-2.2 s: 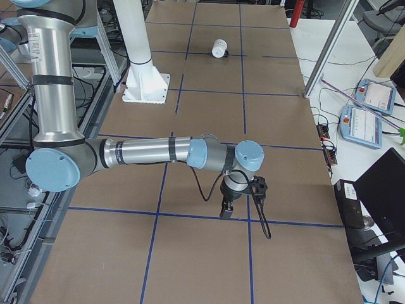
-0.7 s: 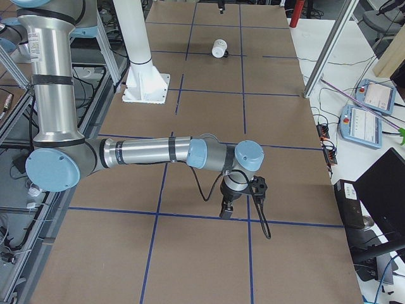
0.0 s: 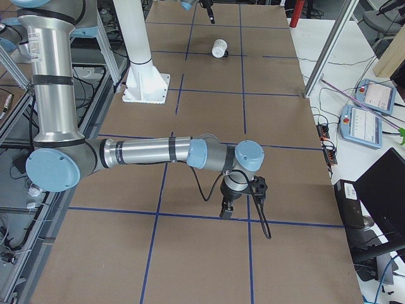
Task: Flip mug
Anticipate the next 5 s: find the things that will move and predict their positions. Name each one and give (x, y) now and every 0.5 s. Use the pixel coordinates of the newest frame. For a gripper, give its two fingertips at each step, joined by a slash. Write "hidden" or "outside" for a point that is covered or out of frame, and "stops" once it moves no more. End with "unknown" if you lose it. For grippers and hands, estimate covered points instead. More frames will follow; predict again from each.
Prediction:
white mug: (220, 49) (220, 49) (220, 49) (220, 49) (220, 49) (220, 49) (221, 52) (224, 57) (228, 63) (230, 70) (227, 82)
left gripper: (213, 24)/(213, 22) (217, 33)/(217, 30) (219, 38)/(219, 35) (220, 40)/(220, 38) (220, 41)/(220, 40) (219, 42)/(219, 42) (220, 47)/(220, 46) (225, 54)/(225, 52) (231, 60)/(230, 59) (234, 70)/(233, 68) (231, 82)/(231, 80)

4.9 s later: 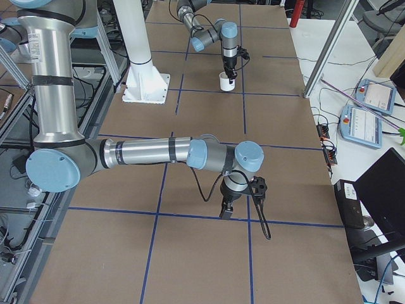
white mug: (227, 82) (224, 83) (221, 84) stops
left gripper: (232, 84)/(231, 82) (231, 74)/(230, 72) (230, 65)/(230, 62) (231, 51)/(231, 47) (237, 27)/(237, 24) outside outside outside outside outside outside

